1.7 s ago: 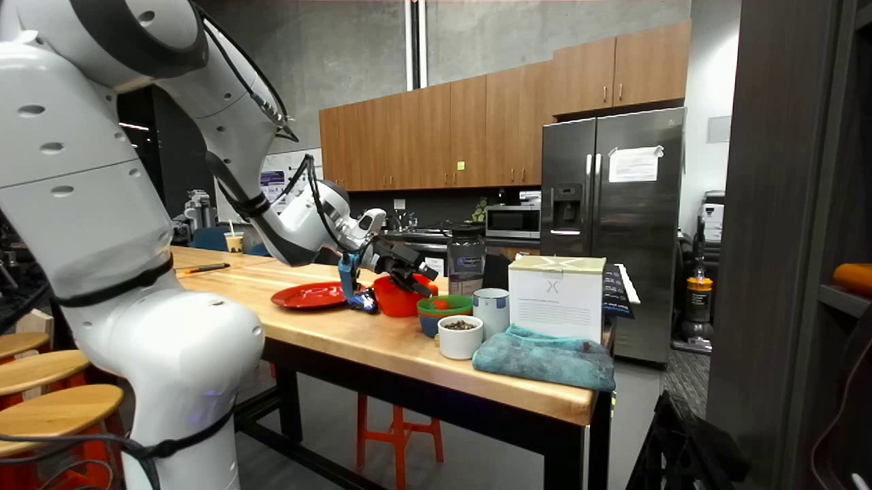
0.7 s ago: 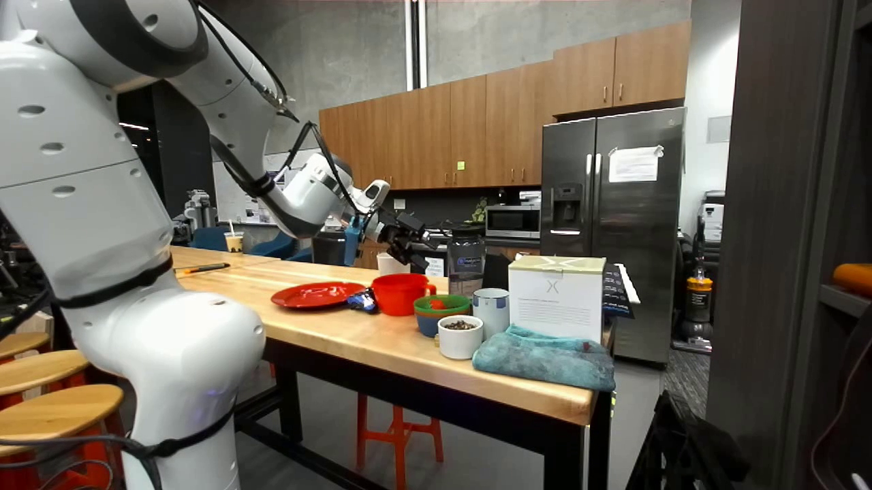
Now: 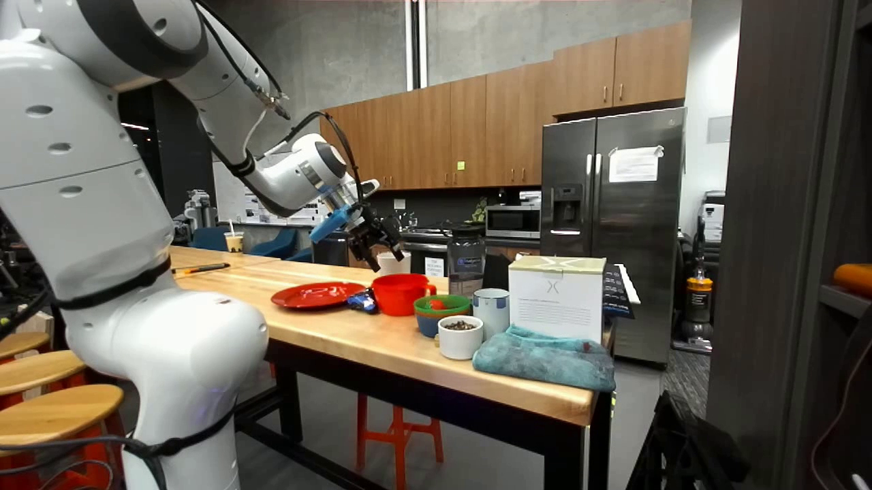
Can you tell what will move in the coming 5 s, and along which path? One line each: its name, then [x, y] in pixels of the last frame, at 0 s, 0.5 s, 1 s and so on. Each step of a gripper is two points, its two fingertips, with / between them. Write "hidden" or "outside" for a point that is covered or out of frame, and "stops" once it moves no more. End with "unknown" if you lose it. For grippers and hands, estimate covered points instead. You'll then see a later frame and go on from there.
gripper: [402, 260]/[380, 270] [388, 266]/[362, 273] [382, 266]/[355, 273] [381, 268]/[354, 275] [381, 268]/[354, 275] [381, 268]/[354, 275] [385, 266]/[358, 274] [408, 247]/[383, 259] [434, 238]/[412, 255] [444, 239]/[424, 257] [441, 240]/[421, 258]

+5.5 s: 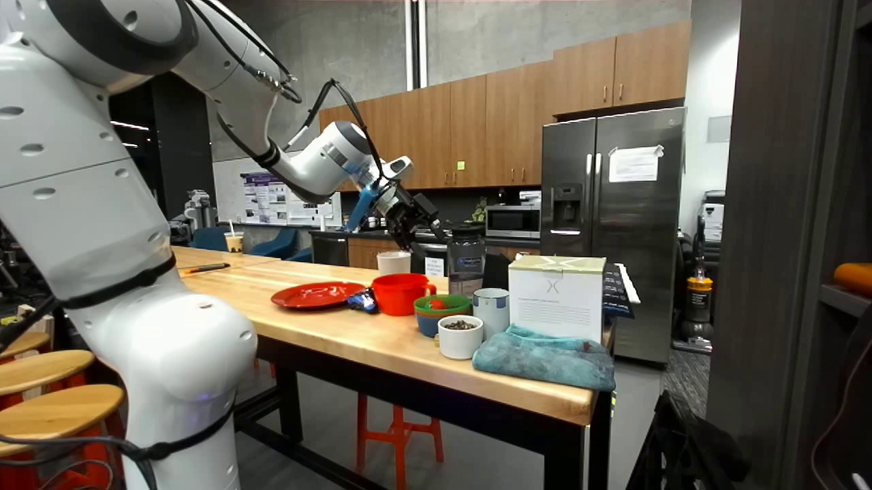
gripper: [443, 239]/[425, 257] [444, 241]/[429, 265] [426, 257]/[415, 275] [431, 261]/[424, 277] [434, 272]/[429, 286] [434, 277]/[431, 287] [436, 285]/[433, 293] [441, 293]/[439, 298] stops

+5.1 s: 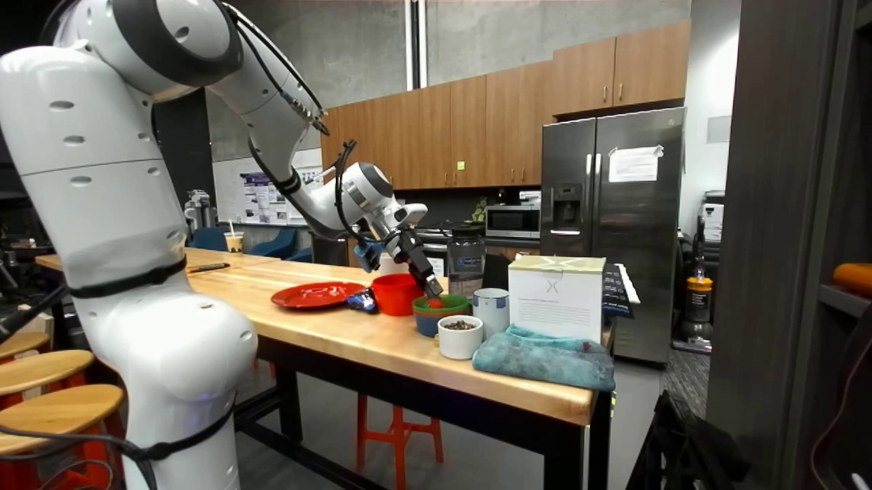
red toy strawberry: [436, 304] [433, 302] [431, 301] [431, 302] [431, 302] [431, 302] [427, 302] [426, 301] [425, 300] [423, 299] [419, 296]
gripper: [440, 294]/[437, 302] [440, 296]/[437, 302] [440, 297]/[437, 301] [443, 293]/[441, 296] [447, 284]/[445, 287] [438, 283]/[437, 292] [419, 291]/[417, 301] [420, 290]/[418, 300] [424, 290]/[423, 295] [424, 296]/[423, 298] [422, 301]/[421, 302]

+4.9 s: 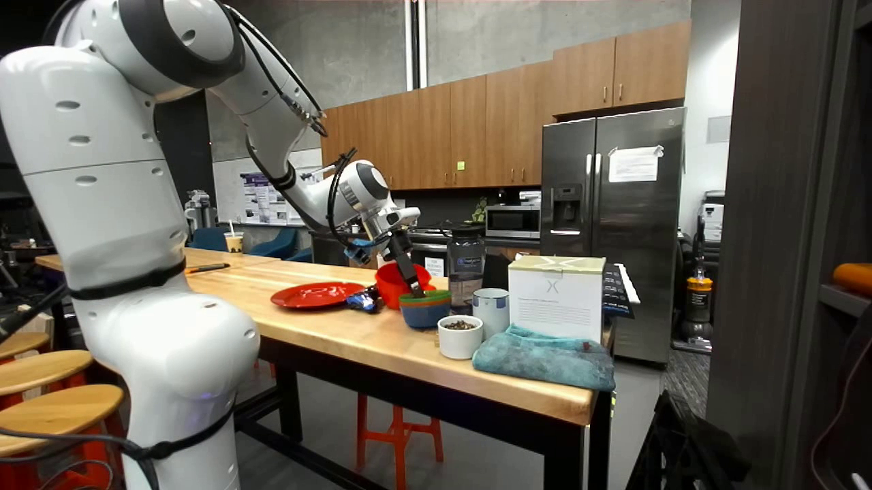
red toy strawberry: [420, 297] [416, 295] [420, 293] [444, 278] [438, 260] [432, 242] [413, 236] [402, 237] [403, 240] [390, 241] [369, 242]
gripper: [422, 300]/[421, 301] [422, 310]/[421, 310] [426, 309]/[425, 309] [450, 286]/[448, 287] [457, 258]/[453, 260] [449, 241]/[440, 245] [424, 246]/[412, 248] [411, 245]/[397, 246] [418, 249]/[404, 253] [410, 249]/[396, 254] [381, 251]/[368, 255]

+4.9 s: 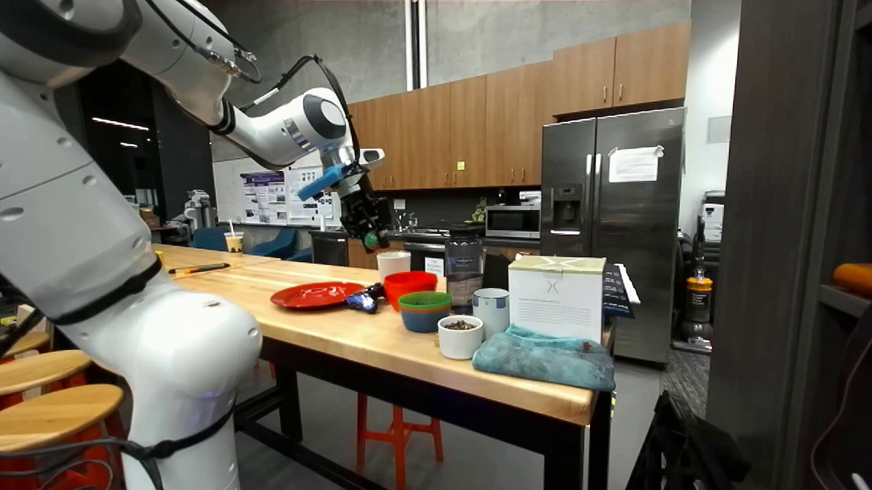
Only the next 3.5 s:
red toy strawberry: [372, 240] [349, 260] [354, 287] [359, 295] [358, 303] [361, 310] [368, 313] [375, 316]
gripper: [386, 249]/[373, 254] [363, 272]/[349, 275] [369, 295]/[355, 299] [374, 302]/[361, 306] [372, 312]/[358, 315] [374, 316]/[360, 319] [400, 291]/[377, 300] [423, 269]/[401, 281]

